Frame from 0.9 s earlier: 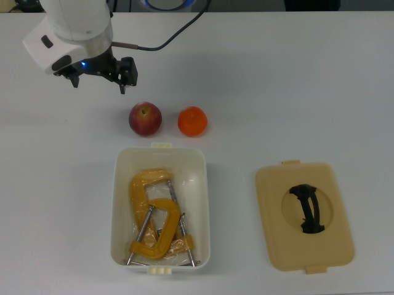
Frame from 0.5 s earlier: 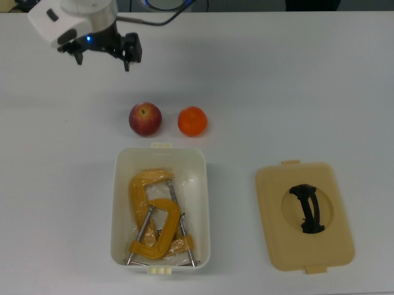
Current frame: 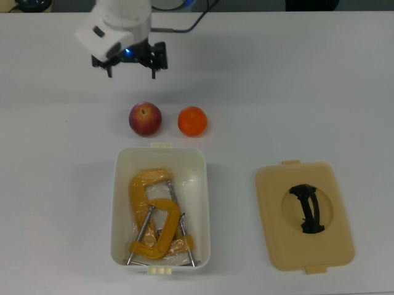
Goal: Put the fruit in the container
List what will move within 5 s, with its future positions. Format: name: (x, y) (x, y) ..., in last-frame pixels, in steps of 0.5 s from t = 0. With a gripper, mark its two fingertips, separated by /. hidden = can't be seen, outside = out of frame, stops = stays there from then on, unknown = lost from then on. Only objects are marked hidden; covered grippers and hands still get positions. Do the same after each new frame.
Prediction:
red apple: (145, 119) (145, 119) (146, 120) (145, 119) (145, 122) (143, 153) (144, 178) (145, 183) stops
gripper: (111, 74)/(151, 75) (127, 98)/(163, 97) (130, 119)/(164, 117) (129, 120)/(161, 118) (126, 122)/(164, 121) (123, 158)/(162, 158) (134, 126)/(177, 124) (171, 102)/(208, 97) (172, 113)/(206, 107) (179, 124)/(207, 118) (179, 125)/(209, 120)

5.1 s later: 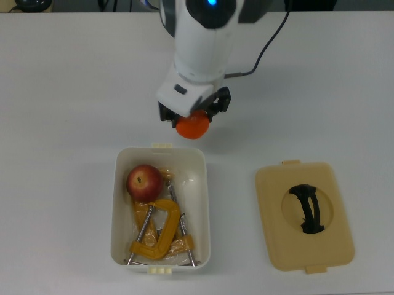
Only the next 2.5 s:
orange fruit: (193, 123) (172, 155) (171, 176) (187, 192) stops
gripper: (175, 124)/(207, 120) (154, 154)/(191, 153) (137, 158)/(180, 160) (119, 130)/(161, 134) (114, 124)/(157, 127) (115, 117)/(157, 120)

